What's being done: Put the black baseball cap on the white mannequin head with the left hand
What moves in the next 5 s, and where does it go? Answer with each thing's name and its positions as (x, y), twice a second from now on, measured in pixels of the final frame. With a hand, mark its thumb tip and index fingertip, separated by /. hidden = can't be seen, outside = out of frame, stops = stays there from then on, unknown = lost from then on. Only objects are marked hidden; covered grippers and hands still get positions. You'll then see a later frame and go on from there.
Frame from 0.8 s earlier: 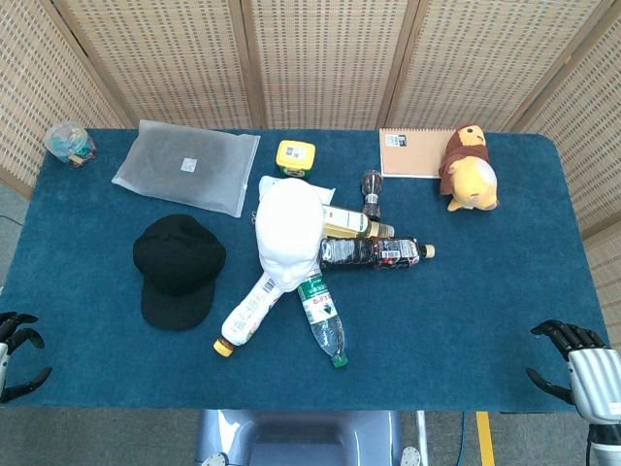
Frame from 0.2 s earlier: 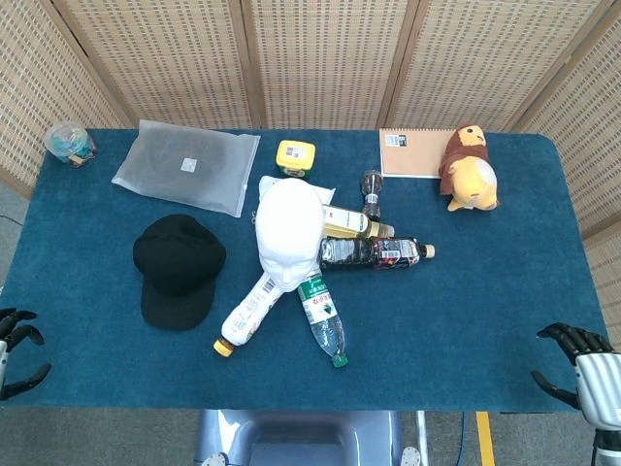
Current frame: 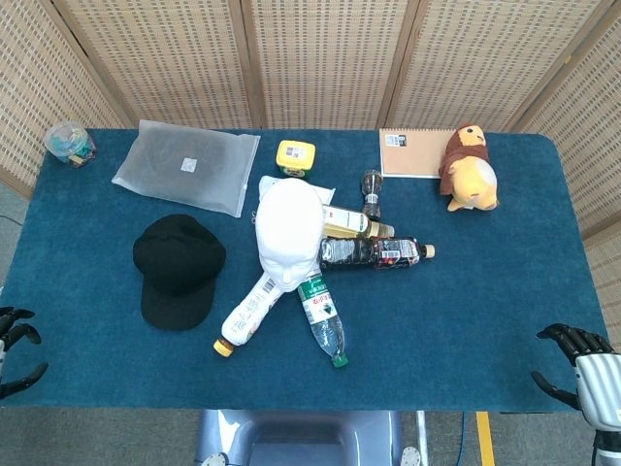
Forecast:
black baseball cap: (179, 270) (179, 270) (179, 270) (179, 270) (179, 270) (179, 270) (179, 270) (179, 260) (182, 232) (185, 214) (187, 206)
left robot hand: (47, 363)/(40, 342) (59, 354)/(51, 338) (104, 343)/(94, 334) (142, 337)/(132, 328) (163, 336)/(155, 325) (171, 334)/(164, 324) (176, 330)/(167, 321) (180, 317)/(172, 309) (179, 283)/(174, 270) (179, 259)/(177, 242) (173, 242)/(171, 223)
right robot hand: (532, 372)/(537, 335) (531, 373)/(536, 337) (531, 374)/(536, 338) (532, 375)/(536, 339) (536, 376)/(541, 339) (541, 377)/(548, 340) (547, 377)/(554, 341) (552, 376)/(561, 340) (556, 375)/(566, 339) stops

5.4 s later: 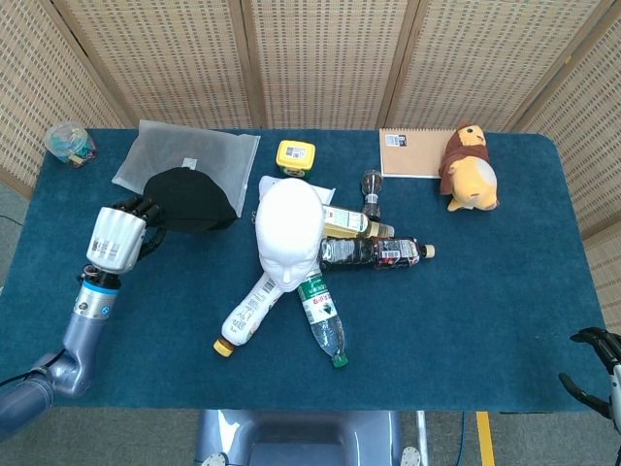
black baseball cap: (188, 200) (197, 159) (257, 141) (287, 166) (301, 197) (293, 217) (287, 223) stops
left robot hand: (165, 227)/(160, 207) (161, 199)/(161, 177) (217, 183)/(215, 160) (246, 207)/(247, 183) (260, 239)/(265, 214) (259, 264)/(265, 240) (252, 278)/(259, 253) (244, 279)/(254, 243) (246, 275)/(258, 239) (216, 286)/(229, 245) (130, 308)/(133, 264)

